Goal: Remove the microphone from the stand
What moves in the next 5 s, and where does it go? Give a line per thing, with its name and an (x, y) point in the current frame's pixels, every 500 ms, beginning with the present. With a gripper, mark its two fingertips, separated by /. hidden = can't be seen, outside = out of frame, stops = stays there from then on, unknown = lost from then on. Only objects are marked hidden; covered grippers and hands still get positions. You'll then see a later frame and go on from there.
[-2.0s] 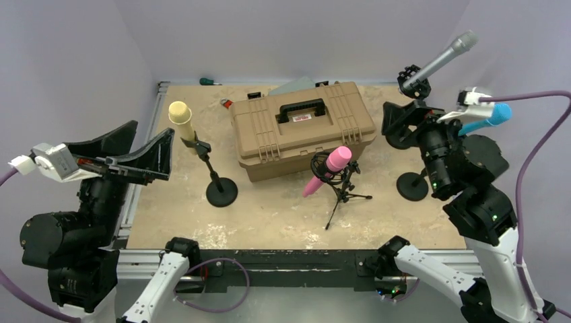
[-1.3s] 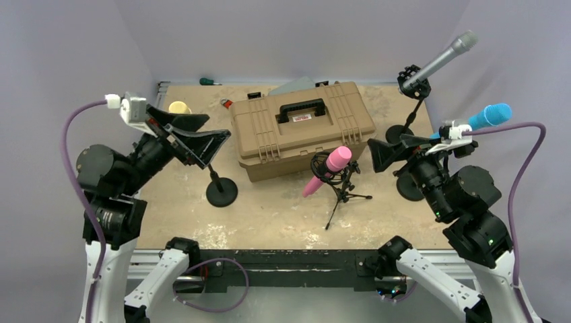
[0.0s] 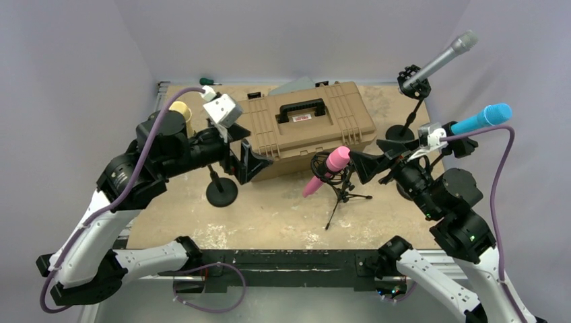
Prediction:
pink microphone: (327, 170) (327, 170) (331, 174) (334, 167) (339, 127) (253, 100) (164, 74) (184, 113) (191, 129) stops
robot's left gripper: (253, 133)/(274, 159) (325, 150)/(337, 174) (345, 159)/(352, 172) (347, 149)/(354, 162) (351, 105)/(359, 122) (244, 19)/(260, 24) (115, 49)/(120, 35) (157, 121)/(154, 109) (171, 138)/(169, 128) (173, 141)/(171, 131) (174, 143)/(170, 125)
robot's right gripper: (349, 150)/(376, 139) (373, 155)/(398, 145) (376, 156)/(400, 147) (373, 157)/(398, 148) (372, 157)/(396, 149) (372, 157)/(397, 149) (374, 159)/(398, 151) (371, 158)/(395, 151) (367, 156)/(390, 150) stops

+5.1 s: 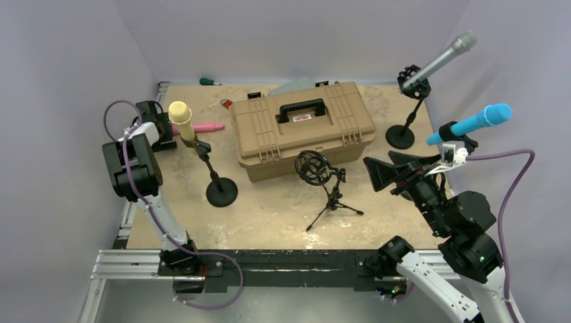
pink microphone: (193, 129) (193, 132) (193, 135) (193, 141) hidden hidden hidden hidden (204, 180) stops
black tripod stand with shock mount: (327, 186) (327, 186) (327, 186) (327, 186) (327, 186) (327, 186) (327, 186) (323, 183) (319, 180) (315, 178) (312, 180)
robot's left gripper: (174, 143)/(170, 123) (173, 145)/(168, 121) (141, 96)/(143, 67) (228, 64)/(249, 73) (296, 131)/(315, 149) (298, 149)/(314, 167) (299, 159)/(314, 175) (299, 160)/(314, 175) (294, 159)/(310, 174) (290, 156)/(307, 170) (290, 158)/(307, 171)
robot's right gripper: (364, 156)/(388, 150) (358, 155)/(381, 150) (352, 155)/(375, 149) (343, 159)/(364, 155) (343, 179)/(361, 179) (335, 195)/(350, 197) (332, 194)/(340, 195) (333, 193)/(337, 194) (327, 189)/(330, 189) (321, 187)/(324, 187) (315, 191)/(327, 192)

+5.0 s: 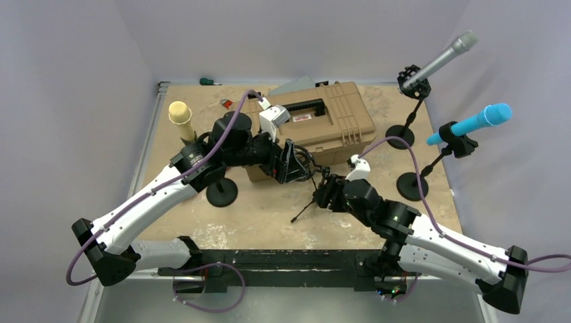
black tripod stand with shock mount: (312, 180) (314, 182) (315, 182) (312, 180) (300, 182) (300, 185) (301, 186) (299, 182) (298, 182) (300, 182) (302, 180)
robot's left gripper: (290, 159)/(307, 173) (291, 161)/(307, 175) (290, 162)/(307, 176) (287, 159)/(305, 173) (277, 155)/(297, 168) (284, 161)/(302, 176) (284, 161)/(302, 176) (284, 159)/(302, 174) (280, 155)/(300, 168) (287, 159)/(305, 173) (276, 149)/(298, 162)
robot's right gripper: (314, 194)/(328, 194) (316, 195)/(326, 197) (321, 192)/(325, 192) (316, 189)/(321, 189) (305, 193)/(315, 192) (304, 200)/(318, 198) (309, 201)/(316, 201) (309, 199)/(311, 199) (303, 195)/(312, 194) (310, 196)/(321, 196) (308, 201)/(315, 202)

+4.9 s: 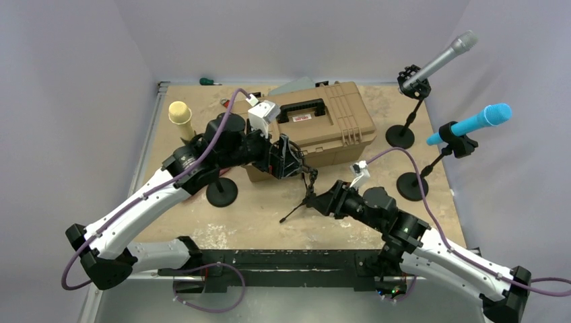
robot's left gripper: (279, 151)/(301, 164) (268, 147)/(291, 160) (268, 147)/(291, 160) (267, 147)/(290, 160) (266, 147)/(290, 158) (262, 145)/(287, 157) (262, 145)/(286, 158) (267, 145)/(290, 159) stops
robot's right gripper: (308, 201)/(316, 201) (310, 198)/(314, 201) (308, 192)/(311, 196) (307, 190)/(308, 192) (308, 183)/(311, 184) (302, 190)/(307, 190) (302, 194)/(314, 193) (312, 184)/(326, 183) (304, 151)/(316, 150) (298, 154)/(307, 152) (304, 170)/(312, 168)

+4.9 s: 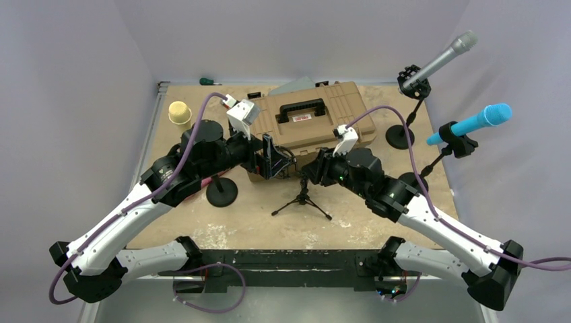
robot's left gripper: (267, 144)/(289, 159) (263, 141)/(287, 156) (215, 120)/(246, 138) (147, 117)/(189, 120) (170, 110)/(203, 113) (176, 112)/(195, 114) stops
robot's right gripper: (303, 168)/(311, 166) (306, 176)/(316, 173) (295, 161)/(313, 154) (232, 163)/(250, 148) (197, 162)/(216, 144) (192, 157)/(212, 141) (192, 155)/(209, 142) (192, 153)/(208, 141) (195, 149)/(205, 142) (193, 152)/(203, 144) (192, 158)/(210, 144)

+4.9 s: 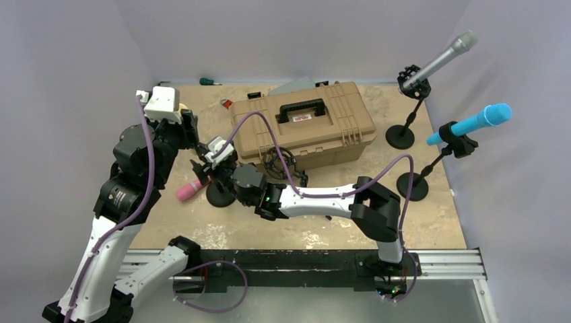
yellow microphone: (184, 127) (184, 128) (184, 128) (185, 128) (186, 128) hidden hidden hidden (176, 156) (200, 162) (198, 154)
robot's left gripper: (175, 114)/(194, 116) (176, 113)/(194, 116) (175, 113)/(193, 115) (176, 114)/(195, 117) (177, 114)/(195, 117) (177, 114)/(196, 116) (143, 117)/(162, 111) (109, 131)/(121, 116) (171, 171)/(167, 158) (186, 175)/(179, 164) (188, 179)/(178, 161)
robot's right gripper: (192, 159)/(210, 144) (203, 150)/(205, 148) (196, 155)/(209, 145) (198, 151)/(210, 138) (197, 150)/(211, 134) (198, 144)/(204, 138) (200, 142)/(207, 135) (195, 151)/(216, 132) (226, 141)/(250, 121) (253, 152)/(276, 134) (258, 154)/(281, 138)

